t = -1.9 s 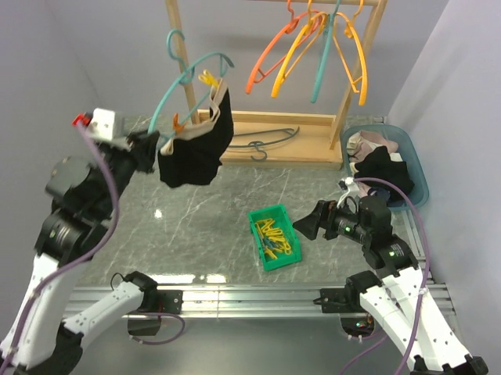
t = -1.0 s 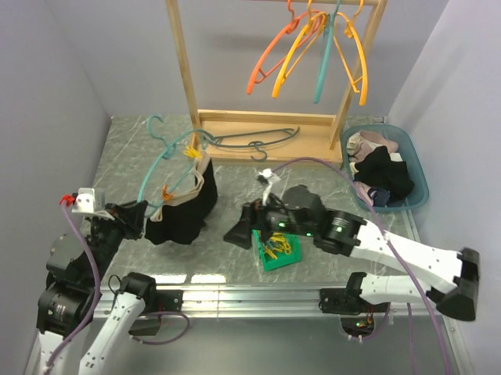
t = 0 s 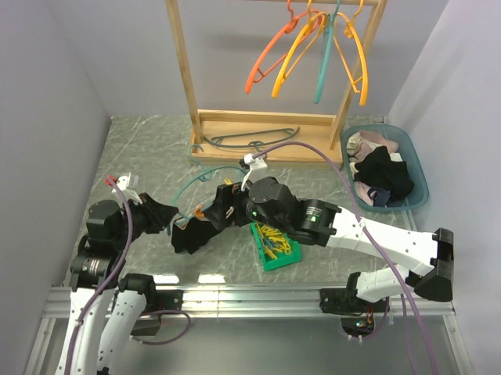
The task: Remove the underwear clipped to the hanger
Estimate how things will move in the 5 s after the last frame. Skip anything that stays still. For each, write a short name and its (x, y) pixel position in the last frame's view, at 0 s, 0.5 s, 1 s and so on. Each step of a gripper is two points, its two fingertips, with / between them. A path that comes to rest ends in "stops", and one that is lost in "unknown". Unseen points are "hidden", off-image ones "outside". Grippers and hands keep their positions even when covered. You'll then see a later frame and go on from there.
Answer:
teal plastic hanger: (205, 189) (219, 191) (229, 192) (227, 193) (227, 194) (226, 195) (225, 196) (225, 197) (225, 195) stops
black underwear with beige waistband: (204, 225) (210, 223) (216, 222) (217, 221) (218, 220) (218, 220) (218, 220) (218, 220) (219, 220) (225, 217) (226, 217)
orange clothespin: (200, 212) (212, 217) (222, 221) (221, 218) (221, 220) (221, 221) (221, 223) (221, 224) (219, 220) (236, 211) (266, 229)
yellow clothespin: (229, 184) hidden hidden hidden (249, 194) (247, 194) (246, 195) (246, 195) (246, 193) (247, 194) (241, 191)
robot's left gripper: (174, 209)/(176, 209) (190, 215)/(192, 214) (198, 211)/(201, 211) (198, 214)/(201, 214) (198, 216)/(200, 215) (197, 217)/(199, 217) (196, 217)/(198, 217) (196, 218)/(199, 218) (196, 217)/(198, 217) (197, 214)/(199, 213) (193, 215)/(195, 214)
robot's right gripper: (206, 212)/(232, 203) (204, 224)/(229, 211) (217, 232)/(238, 214) (236, 233)/(255, 212) (230, 217)/(246, 218) (226, 217)/(233, 233) (220, 219)/(226, 238) (217, 222)/(220, 232) (218, 226)/(218, 226) (231, 219)/(231, 220) (265, 238)/(265, 239)

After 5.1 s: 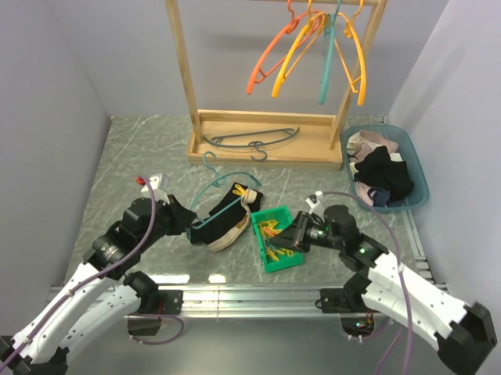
teal plastic hanger: (221, 194) (220, 193) (214, 184) (204, 170) (204, 170) (203, 171) (202, 171) (201, 169) (207, 173) (208, 176) (206, 172)
black underwear with beige waistband: (225, 217) (225, 218) (220, 218) (219, 209) (223, 206) (223, 207) (223, 208) (223, 210) (227, 213) stops
orange clothespin: (271, 233) (275, 241) (278, 247) stops
yellow clothespin: (240, 191) (240, 190) (236, 182) (230, 166) (230, 166) (230, 169) (231, 172) (227, 171) (230, 183) (226, 190) (223, 187)
robot's left gripper: (192, 215)/(194, 214) (191, 216)/(194, 215) (183, 209)/(186, 208) (163, 194)/(166, 194) (169, 198)/(171, 198) (168, 198)/(170, 198) (161, 197)/(163, 197) (157, 191)/(159, 190) (168, 187)/(171, 186) (168, 179)/(171, 179) (174, 177)/(177, 177)
robot's right gripper: (270, 241)/(271, 241) (274, 240)/(284, 248) (261, 218)/(270, 225) (246, 181)/(256, 184) (231, 160)/(246, 163) (243, 170)/(247, 171) (250, 177)/(250, 177) (238, 185)/(239, 185) (236, 174)/(251, 178) (225, 177)/(238, 177) (208, 217)/(221, 205)

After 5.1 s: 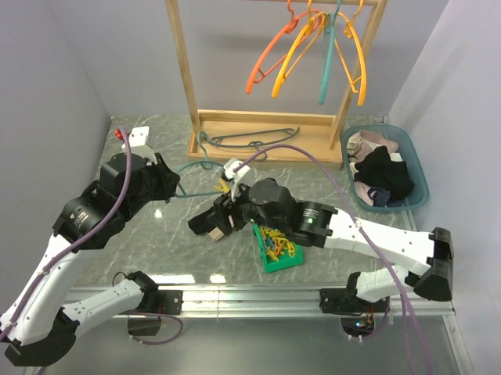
teal plastic hanger: (206, 172) (209, 172) (215, 167) (221, 162) (227, 157) (225, 193) (222, 204) (223, 208) (234, 211) (235, 209) (230, 212)
black underwear with beige waistband: (225, 213) (227, 212) (223, 216) (219, 220) (215, 224) (220, 254) (225, 272) (228, 280) (235, 284) (239, 287) (241, 287)
yellow clothespin: (223, 187) (230, 187) (227, 187) (222, 186) (217, 185) (220, 228) (218, 243) (220, 248) (232, 252) (233, 255) hidden
robot's left gripper: (174, 177)/(177, 177) (179, 176)/(182, 176) (186, 176)/(189, 176) (161, 171)/(190, 165) (147, 171)/(173, 180) (184, 205)/(202, 230) (205, 230)/(211, 262) (211, 229)/(221, 258) (216, 232)/(228, 259) (221, 241)/(229, 266) (232, 252)/(235, 268)
robot's right gripper: (208, 217)/(221, 203) (190, 215)/(207, 198) (193, 190)/(197, 188) (206, 184)/(206, 184) (245, 158)/(245, 158) (250, 183)/(250, 183) (246, 181)/(246, 181) (244, 185)/(244, 185) (247, 185)/(247, 185) (251, 177)/(251, 177) (248, 175)/(248, 175)

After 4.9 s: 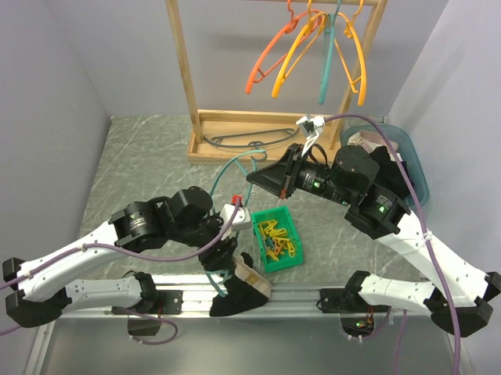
teal plastic hanger: (230, 213) (231, 211) (232, 210) (233, 209) (233, 206) (233, 205) (228, 205) (225, 205) (225, 187) (239, 163) (251, 154)
yellow clothespin: hidden hidden hidden (230, 253) (230, 251) (232, 245) (221, 217) (192, 181) (175, 176) (217, 205) (267, 227)
robot's left gripper: (231, 251)/(234, 267) (231, 249)/(235, 267) (223, 239)/(232, 262) (221, 241)/(228, 257) (221, 249)/(222, 251) (222, 245)/(222, 245) (211, 220)/(211, 220) (184, 188)/(184, 188) (167, 185)/(167, 185) (213, 220)/(213, 220) (260, 228)/(260, 228)
robot's right gripper: (248, 175)/(248, 175) (247, 174)/(247, 174) (253, 173)/(253, 173) (254, 174)/(254, 174) (258, 173)/(258, 173) (258, 173)/(258, 173) (250, 174)/(250, 174) (248, 175)/(248, 175) (250, 163)/(250, 163) (279, 144)/(279, 144) (282, 142)/(282, 142)

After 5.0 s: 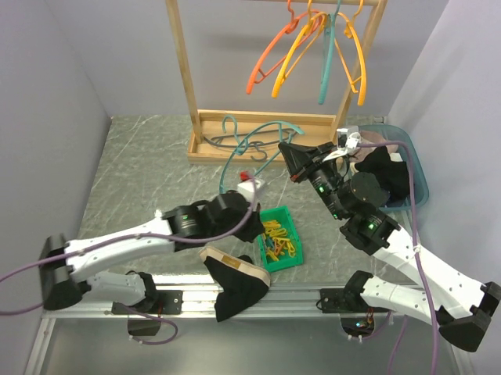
teal plastic hanger: (252, 154) (244, 162) (237, 170) (223, 189) (214, 188) (210, 202) (216, 190) (213, 189) (201, 201) (187, 187) (196, 173)
robot's left gripper: (262, 229)/(262, 229) (256, 221)/(279, 232) (222, 204)/(248, 208) (192, 202)/(209, 197) (192, 201)/(190, 189) (201, 202)/(195, 187) (190, 209)/(182, 194) (206, 208)/(201, 192) (213, 201)/(212, 195) (207, 194)/(207, 194) (221, 186)/(221, 186)
robot's right gripper: (282, 142)/(282, 142) (279, 144)/(279, 144) (271, 156)/(271, 156) (249, 180)/(249, 180) (240, 193)/(240, 193) (213, 219)/(213, 219) (217, 208)/(217, 208) (222, 209)/(222, 209) (216, 227)/(216, 227) (207, 239)/(229, 214) (228, 229)/(254, 202)

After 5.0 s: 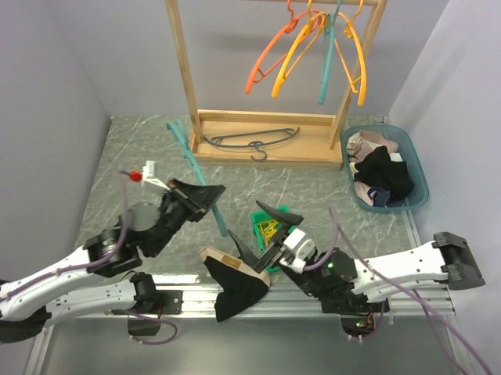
teal plastic hanger: (196, 173) (199, 169) (202, 163) (197, 160) (198, 157) (208, 141) (190, 39) (194, 69) (235, 36) (240, 27) (248, 23)
robot's left gripper: (221, 186)/(222, 186) (225, 186)/(225, 186) (225, 182)/(226, 181) (230, 185)/(230, 184) (231, 188)/(232, 187) (189, 194)/(201, 184) (176, 203)/(189, 194) (183, 208)/(195, 202) (187, 210)/(199, 204) stops
robot's right gripper: (228, 229)/(254, 202) (209, 239)/(228, 216) (216, 210)/(220, 207) (208, 212)/(225, 199) (220, 202)/(223, 201) (227, 187)/(230, 186) (199, 85)/(203, 85) (211, 115)/(215, 115) (248, 92)/(252, 92) (239, 75)/(242, 75) (257, 62)/(260, 62)

